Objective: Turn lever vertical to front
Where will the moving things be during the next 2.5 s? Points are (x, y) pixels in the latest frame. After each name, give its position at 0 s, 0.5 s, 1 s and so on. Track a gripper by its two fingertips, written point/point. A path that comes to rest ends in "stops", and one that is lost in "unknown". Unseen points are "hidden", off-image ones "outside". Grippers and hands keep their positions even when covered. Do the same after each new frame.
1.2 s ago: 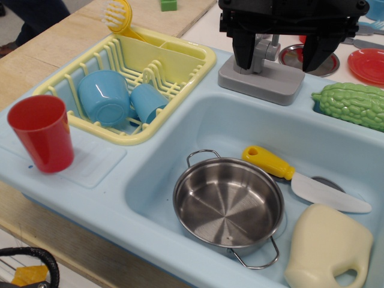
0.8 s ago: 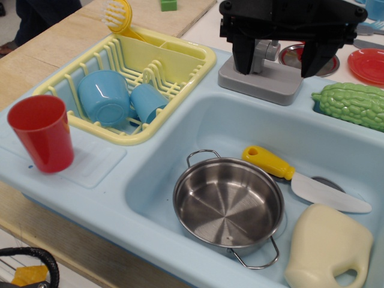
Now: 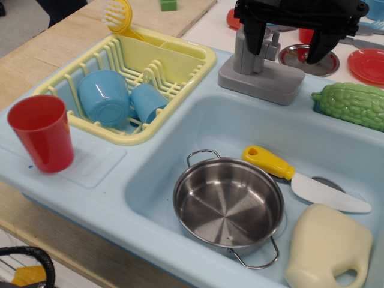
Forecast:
robot gripper: (255, 55)/(310, 63) (264, 51)/(313, 59) (267, 50)/(297, 56) (270, 50)/(282, 52) (265, 75)/(272, 77) (259, 101)/(266, 103)

